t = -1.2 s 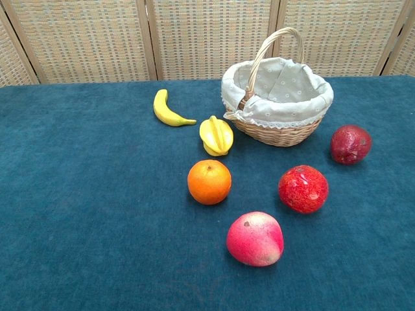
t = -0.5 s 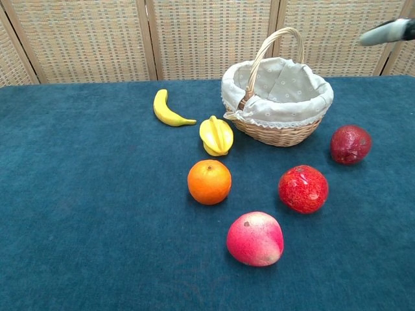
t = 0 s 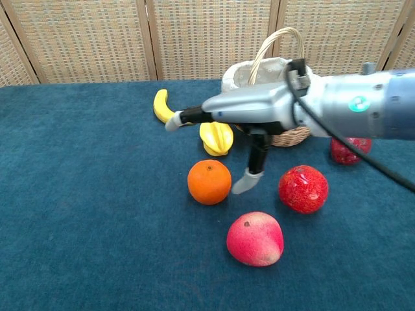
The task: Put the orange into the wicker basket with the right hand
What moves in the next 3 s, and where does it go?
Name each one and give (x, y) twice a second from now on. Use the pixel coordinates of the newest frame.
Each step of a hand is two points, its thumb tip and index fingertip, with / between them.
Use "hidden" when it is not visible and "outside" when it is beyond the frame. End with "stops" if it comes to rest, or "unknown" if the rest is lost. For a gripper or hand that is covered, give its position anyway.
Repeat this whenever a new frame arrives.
orange: (209, 182) (209, 182) (203, 172) (246, 78) (281, 60) (274, 92) (261, 111)
right robot hand: (235, 191)/(168, 128) (205, 202)/(159, 160) (204, 197)/(174, 169) (242, 107)/(217, 76) (271, 81)/(258, 53) (276, 82)/(266, 54) (298, 84)/(280, 47)

